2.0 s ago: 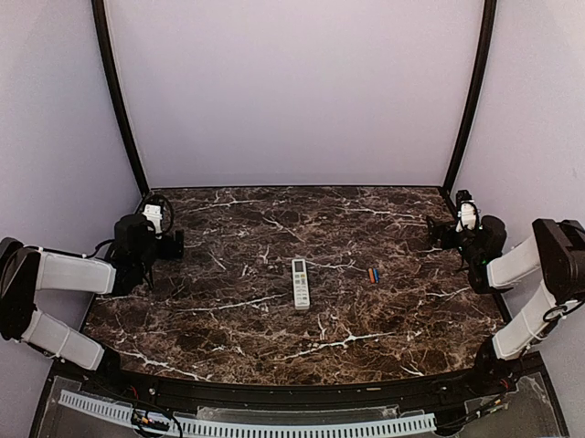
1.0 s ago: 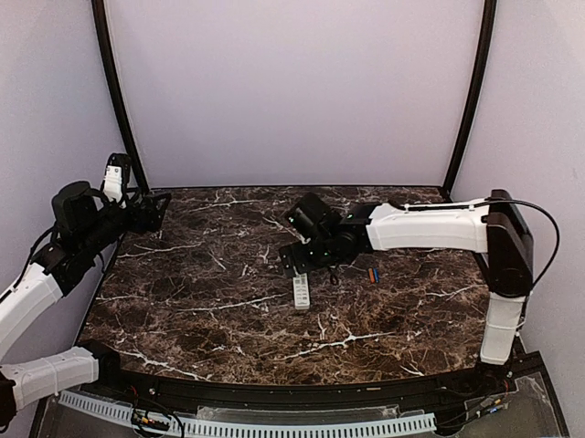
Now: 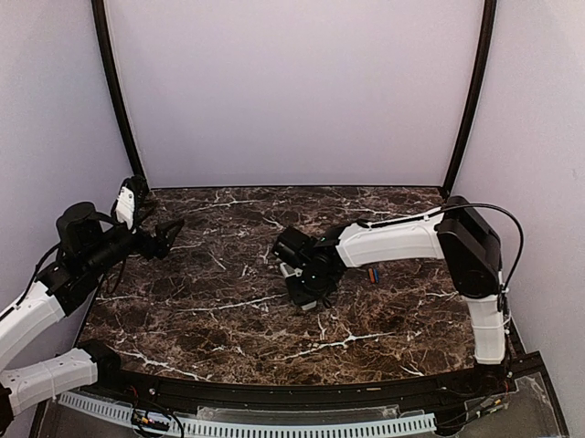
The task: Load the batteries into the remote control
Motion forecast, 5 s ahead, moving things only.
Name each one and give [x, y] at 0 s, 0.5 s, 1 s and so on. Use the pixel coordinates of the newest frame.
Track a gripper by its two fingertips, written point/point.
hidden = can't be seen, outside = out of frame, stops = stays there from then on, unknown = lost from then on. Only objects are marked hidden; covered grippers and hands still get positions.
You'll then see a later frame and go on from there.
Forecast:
white remote control: [298, 286] [274, 270] [259, 287] [255, 272] [250, 247] [250, 236] [250, 233] stops
robot's left gripper: [157, 204]/[183, 221] [232, 245]/[232, 294] [248, 267]/[243, 289] [244, 271]/[244, 279] [241, 255]/[243, 261] [243, 256]/[244, 260] [244, 253]/[245, 257] [242, 257]/[242, 261] [250, 252]/[251, 261] [252, 254]/[253, 259] [251, 251]/[252, 255]
robot's right gripper: [299, 298]/[310, 294] [281, 285]/[289, 281] [270, 301]/[276, 297] [267, 290]/[281, 278] [301, 229]/[312, 189] [267, 236]/[277, 194] [252, 220]/[259, 199] [253, 217]/[256, 206] [255, 216]/[256, 212] [255, 217]/[256, 211] [257, 217]/[265, 197]

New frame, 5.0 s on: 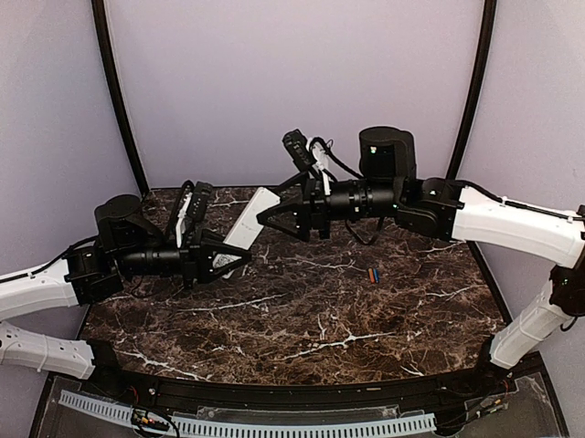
white remote control: [246, 233] [245, 235] [247, 239] [248, 241] [250, 243] [249, 243] [246, 242] [246, 242] [246, 243] [244, 246] [244, 247]
white battery cover: [261, 207] [261, 210] [262, 214] [265, 217] [266, 219] [266, 219] [261, 218] [261, 218] [261, 219] [261, 223] [261, 224]
robot's left gripper: [251, 251]/[252, 255] [252, 254]/[252, 259] [251, 258]/[252, 263] [251, 259]/[252, 263] [252, 263]/[253, 267] [252, 261]/[253, 265] [251, 259]/[251, 264] [250, 259]/[251, 264] [250, 262]/[251, 266] stops
robot's right gripper: [257, 217]/[265, 197] [261, 208]/[262, 202] [267, 212]/[273, 194] [274, 205]/[277, 191] [268, 202]/[269, 202] [269, 211]/[272, 204] [269, 216]/[272, 211] [258, 228]/[267, 212] [254, 229]/[256, 224] [263, 227]/[265, 220] [269, 223]/[273, 210]

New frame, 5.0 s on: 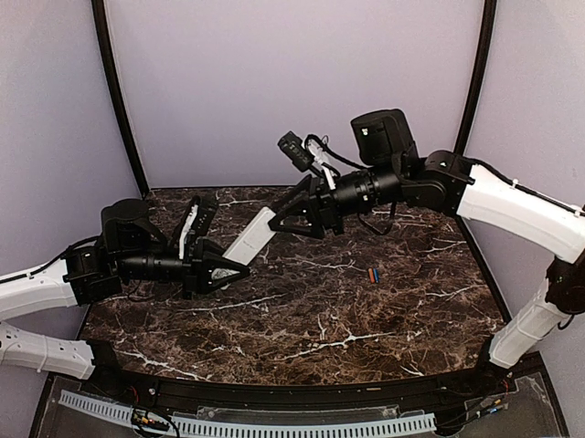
robot's left gripper: [249, 266]/[250, 270] [249, 263]/[250, 268] [248, 263]/[250, 268] [249, 265]/[250, 270] [249, 265]/[250, 270] [249, 264]/[250, 269] [248, 262]/[250, 267] [248, 262]/[249, 267] [247, 262]/[248, 266] [243, 260]/[245, 265] [242, 256]/[244, 261]
robot's right gripper: [270, 223]/[274, 209] [280, 223]/[285, 200] [275, 221]/[277, 206] [270, 219]/[272, 211] [270, 217]/[272, 210] [271, 216]/[273, 211] [271, 216]/[272, 212] [269, 219]/[271, 213] [269, 215]/[270, 212] [272, 215]/[272, 215] [260, 245]/[272, 213]

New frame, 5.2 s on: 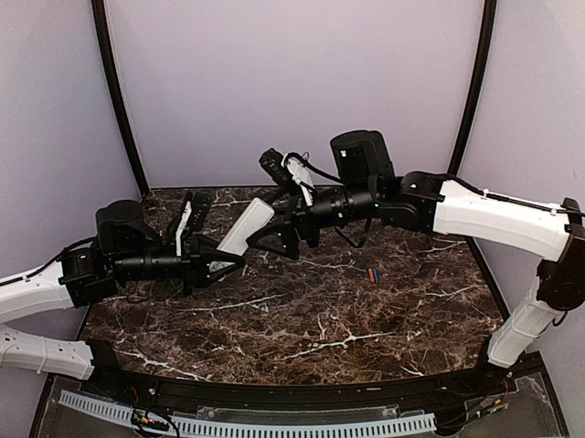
white remote control: [241, 238] [240, 241] [239, 245] [237, 254] [235, 257] [233, 260] [239, 273] [252, 271] [254, 268] [256, 265] [258, 263]
white battery cover: [258, 215] [257, 219] [257, 223] [255, 233] [254, 238] [253, 236] hidden [276, 264] [277, 259] [279, 254] [280, 250]
robot's left gripper: [243, 255]/[245, 260] [243, 255]/[245, 259] [242, 264]/[243, 269] [239, 274]/[240, 278] [232, 277]/[234, 281] [231, 271]/[234, 276] [231, 274]/[233, 280] [243, 277]/[245, 283] [247, 272]/[250, 278] [247, 269]/[250, 275] [248, 267]/[251, 273]
robot's right gripper: [247, 241]/[259, 210] [241, 230]/[244, 218] [248, 237]/[249, 230] [261, 223]/[264, 211] [273, 226]/[276, 214] [287, 256]/[295, 244] [299, 277]/[308, 266] [299, 287]/[304, 260] [292, 284]/[298, 254] [294, 287]/[299, 257] [296, 287]/[300, 259]

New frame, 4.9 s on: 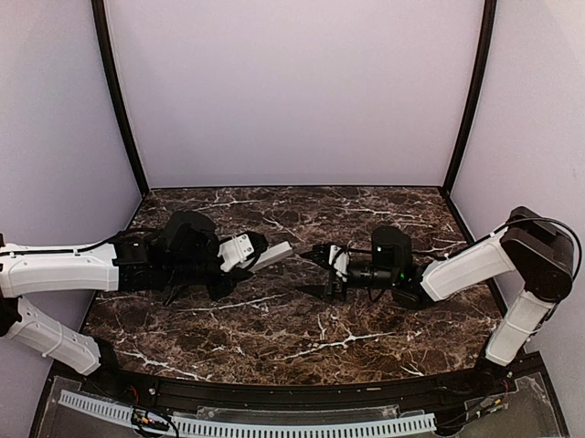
white remote control: [258, 263] [258, 263] [258, 263] [259, 264] [258, 262] [261, 261] [267, 257] [269, 255] [271, 254] [273, 251] [274, 249]
white battery cover: [280, 250] [280, 250] [280, 250] [281, 251] [280, 250] [283, 248] [287, 243] [288, 239] [290, 239] [293, 235] [294, 234]
robot's left gripper: [248, 267]/[251, 273] [249, 268]/[252, 274] [249, 268]/[252, 274] [248, 268]/[251, 274] [249, 268]/[252, 274] [252, 268]/[255, 274] [262, 269]/[265, 274] [262, 269]/[265, 274] [264, 269]/[266, 274] [266, 267]/[269, 272] [267, 265]/[270, 270]
robot's right gripper: [295, 287]/[300, 258] [292, 284]/[297, 255] [288, 272]/[293, 243] [288, 275]/[291, 252] [297, 288]/[298, 269] [301, 269]/[306, 240] [293, 261]/[292, 223] [281, 255]/[282, 226] [284, 254]/[287, 225] [279, 257]/[282, 230] [285, 256]/[287, 226]

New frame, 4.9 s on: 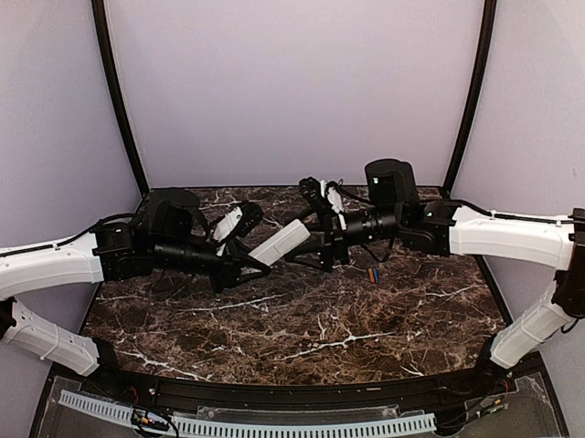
white remote control: [274, 249] [276, 250] [276, 250] [276, 260] [279, 257] [267, 255] [257, 257] [261, 259] [258, 267] [258, 280] [265, 302]
white battery cover: [293, 234] [296, 234] [296, 235] [298, 248] [302, 246] [311, 269] [321, 321] [326, 327] stops
robot's left gripper: [267, 265]/[270, 270] [269, 267]/[271, 272] [269, 266]/[272, 271] [268, 273]/[270, 278] [270, 270]/[272, 276] [258, 264]/[261, 270] [246, 265]/[249, 270] [255, 271]/[257, 276] [255, 281]/[257, 285] [243, 268]/[253, 288] [194, 211]/[214, 234]
robot's right gripper: [284, 257]/[286, 227] [291, 260]/[291, 226] [288, 260]/[288, 230] [281, 255]/[280, 250] [287, 252]/[285, 245] [299, 250]/[300, 234] [300, 258]/[305, 243] [291, 288]/[290, 244] [268, 265]/[263, 242] [271, 270]/[268, 255] [279, 320]/[278, 307]

